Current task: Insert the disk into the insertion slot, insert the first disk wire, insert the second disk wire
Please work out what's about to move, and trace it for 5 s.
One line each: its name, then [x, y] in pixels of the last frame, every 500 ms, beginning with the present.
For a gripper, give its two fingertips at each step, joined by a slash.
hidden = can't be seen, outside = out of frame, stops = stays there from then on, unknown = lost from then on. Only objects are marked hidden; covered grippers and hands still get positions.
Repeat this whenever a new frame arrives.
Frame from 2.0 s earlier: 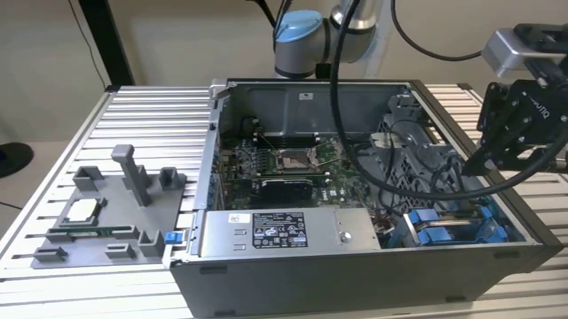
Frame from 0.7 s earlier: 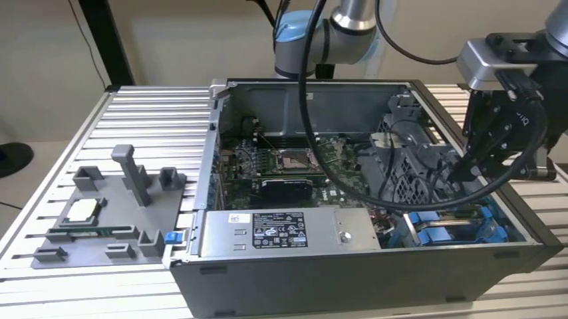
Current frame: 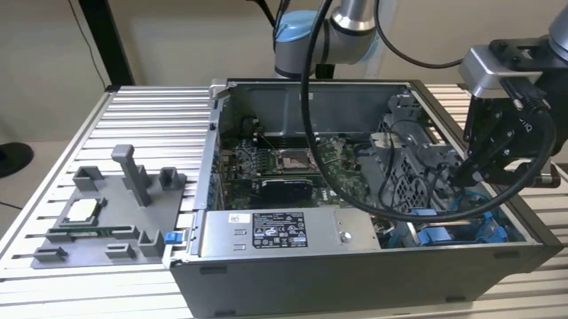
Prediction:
gripper: [464, 179]/[464, 179] [463, 182]/[463, 182] [462, 185]/[462, 185] [465, 187]/[465, 187] [467, 192]/[467, 192] [465, 196]/[465, 196] [464, 199]/[464, 199] stops

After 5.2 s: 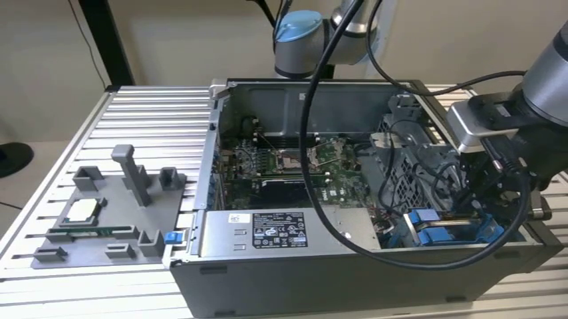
gripper: [466, 203]/[466, 203] [464, 204]/[464, 204] [462, 205]/[462, 205] [461, 204]/[461, 204] [462, 205]/[462, 205] [462, 205]/[462, 205] [461, 206]/[461, 206] [460, 208]/[460, 208] [460, 209]/[460, 209] [451, 177]/[482, 234] [459, 166]/[492, 223]

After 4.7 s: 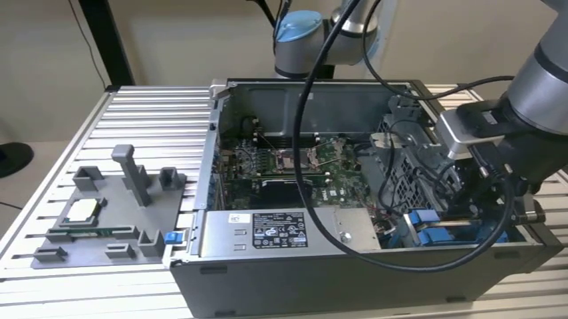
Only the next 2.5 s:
gripper: [454, 173]/[486, 230] [462, 161]/[496, 219] [469, 150]/[506, 209] [481, 183]/[481, 183] stops

